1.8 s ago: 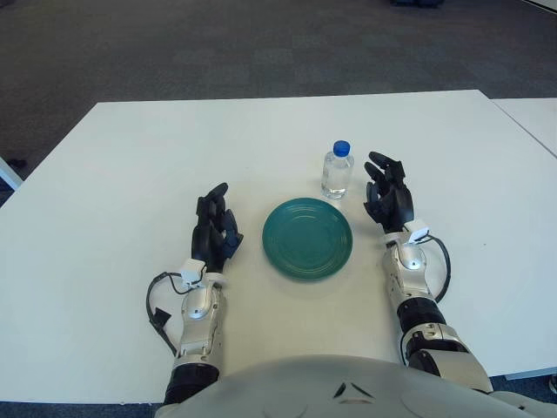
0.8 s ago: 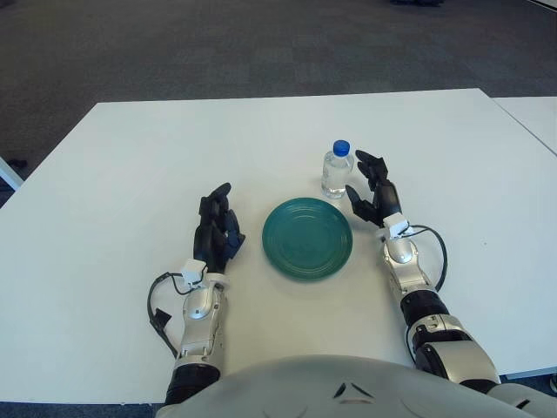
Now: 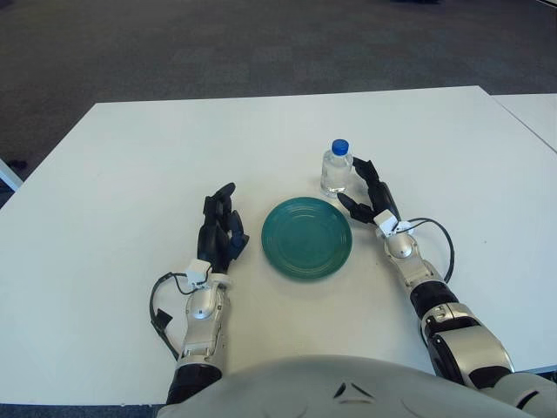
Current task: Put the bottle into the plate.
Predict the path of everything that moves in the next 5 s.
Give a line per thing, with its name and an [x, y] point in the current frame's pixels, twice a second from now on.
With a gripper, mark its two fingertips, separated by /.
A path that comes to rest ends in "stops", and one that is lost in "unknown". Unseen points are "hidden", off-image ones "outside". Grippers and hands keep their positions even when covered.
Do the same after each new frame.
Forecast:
clear water bottle with blue cap: [336, 170] [322, 173] [315, 174] [312, 173] [309, 173] [307, 173] [307, 173] [307, 173] [306, 173] [309, 175] [313, 179]
left: [235, 211]/[233, 184] [237, 211]/[236, 184] [241, 210]/[239, 182] [245, 207]/[242, 178] [248, 206]/[244, 177] [245, 206]/[243, 177] [246, 205]/[244, 176] [247, 207]/[245, 176] [248, 211]/[245, 180] [248, 213]/[244, 183] [248, 217]/[244, 187]
right: [338, 193]/[352, 158] [331, 197]/[336, 156] [325, 196]/[327, 154] [317, 189]/[319, 147] [301, 173]/[302, 130] [299, 171]/[298, 133] [296, 168]/[295, 134] [294, 168]/[293, 135] [296, 173]/[295, 141] [299, 177]/[303, 146] [307, 180]/[315, 151]

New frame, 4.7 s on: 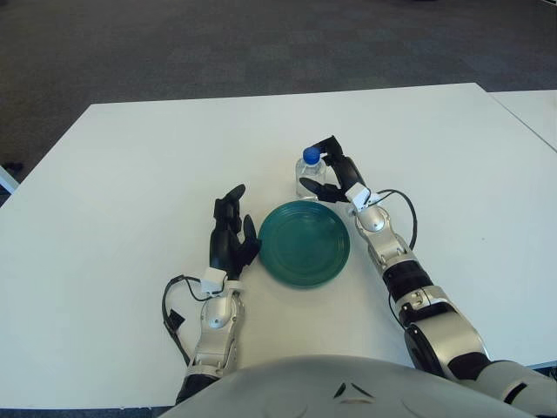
clear water bottle with blue cap: [311, 176] [314, 180] [314, 180] [314, 180] [309, 183] [305, 179] [290, 182] [273, 181] [267, 179] stops
green plate: [304, 244] [302, 251] [302, 251] [302, 251] [301, 255] [301, 259] [301, 264] stops
left: [247, 215]/[244, 185] [248, 218]/[245, 188] [248, 218]/[245, 188] [249, 219]/[245, 189] [249, 219]/[245, 190] [251, 219]/[247, 190] [257, 222]/[252, 193] [261, 224]/[255, 195] [263, 225]/[256, 196] [264, 224]/[253, 196] [261, 221]/[245, 198]
right: [300, 179]/[311, 148] [312, 180]/[319, 153] [316, 178]/[321, 153] [318, 182]/[322, 155] [313, 188]/[316, 157] [313, 188]/[316, 154] [317, 195]/[319, 158] [325, 200]/[323, 160] [329, 201]/[325, 160] stops

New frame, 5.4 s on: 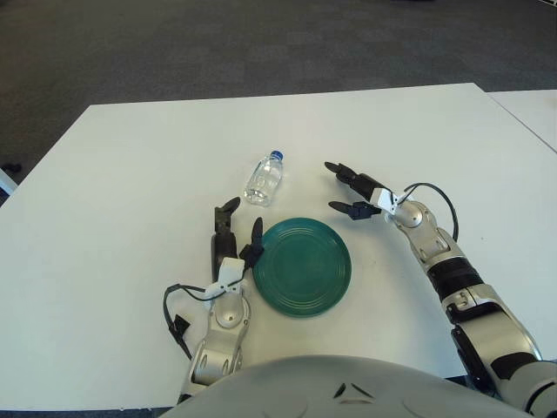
left: [259, 218]/[238, 199] [252, 204]/[232, 181] [245, 191]/[226, 162] [240, 180]/[222, 148] [243, 180]/[227, 148] [246, 180]/[232, 148] [253, 178]/[243, 140] [260, 176]/[253, 133] [265, 176]/[257, 138] [279, 171]/[262, 141] [280, 173]/[263, 145]
right: [329, 204]/[326, 163] [318, 203]/[315, 163] [307, 203]/[305, 163] [297, 202]/[295, 164] [290, 202]/[288, 164] [283, 202]/[282, 164] [281, 196]/[282, 160] [286, 188]/[290, 154] [314, 174]/[320, 145] [351, 165]/[361, 142] [377, 163]/[390, 143]

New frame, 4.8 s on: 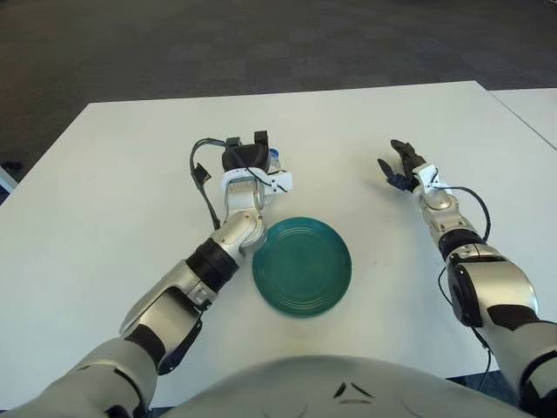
clear water bottle with blue cap: [265, 179] [265, 179] [265, 179] [261, 178] [255, 174] [251, 172] [252, 172] [254, 171] [258, 170] [261, 172] [264, 174]
left: [280, 172]/[262, 145] [280, 174]/[265, 146] [275, 182]/[264, 153] [272, 183]/[261, 154] [266, 185]/[256, 156] [263, 186]/[253, 156] [263, 186]/[253, 155] [265, 186]/[256, 154] [267, 185]/[261, 154] [267, 187]/[268, 157] [268, 188]/[274, 161]
right: [378, 159]/[391, 141] [377, 169]/[390, 145] [377, 184]/[384, 156] [386, 190]/[389, 165] [389, 188]/[391, 171] [396, 185]/[400, 173] [410, 178]/[419, 166] [426, 173]/[437, 160] [433, 169]/[446, 157] [432, 170]/[446, 158] [427, 172]/[439, 159]

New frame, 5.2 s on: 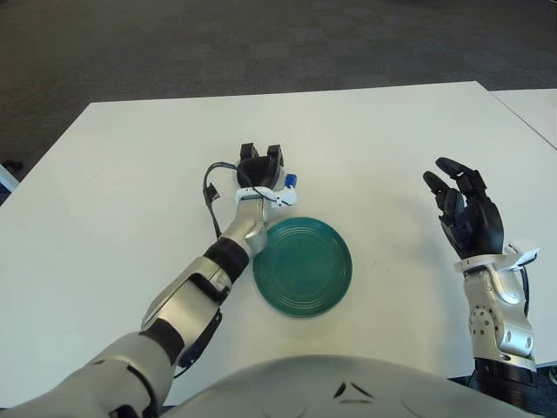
clear water bottle with blue cap: [265, 175] [265, 161] [269, 157] [269, 160] [271, 163] [275, 172] [283, 196] [289, 216] [292, 230] [296, 239] [294, 241]
green plate: [302, 266] [302, 266] [302, 266] [302, 266] [302, 266] [302, 266] [302, 266] [302, 264] [302, 260] [301, 255] [295, 253]
left: [268, 188]/[277, 163] [266, 175]/[280, 150] [270, 172]/[289, 146] [270, 176]/[290, 151] [272, 179]/[293, 154] [275, 190]/[298, 163] [283, 214]/[308, 186] [288, 234]/[314, 207] [291, 247]/[316, 220] [294, 256]/[320, 230] [295, 257]/[316, 231]
right: [425, 173]/[437, 160] [414, 182]/[426, 170] [406, 187]/[419, 175] [404, 191]/[416, 179] [401, 193]/[412, 179] [399, 193]/[410, 179] [398, 194]/[409, 180] [398, 194]/[409, 180] [400, 193]/[411, 179] stops

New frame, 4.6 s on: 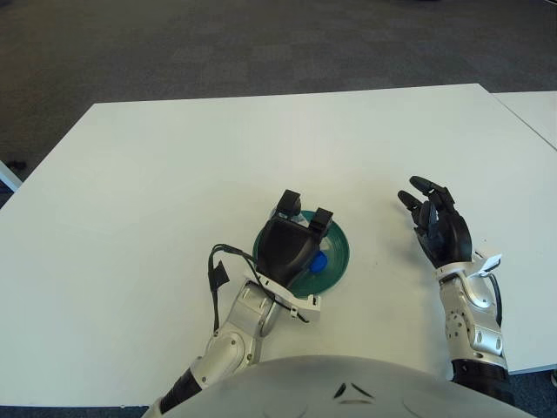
green plate: [301, 253] [293, 253] [291, 257] [292, 262] stops
left: [295, 257]/[320, 231] [294, 258]/[315, 231] [303, 259]/[316, 220] [317, 260]/[320, 203] [308, 243]/[304, 186] [292, 221]/[284, 169] [276, 199]/[265, 152] [252, 189]/[255, 160] [242, 194]/[252, 172] [242, 201]/[254, 179] [243, 203]/[256, 182]
right: [399, 192]/[411, 179] [402, 192]/[415, 179] [403, 191]/[415, 178] [401, 191]/[414, 178] [399, 191]/[411, 178] [396, 192]/[408, 178] [393, 192]/[405, 179] [397, 192]/[408, 179] [385, 191]/[396, 178] [380, 190]/[391, 178] [387, 191]/[399, 179]

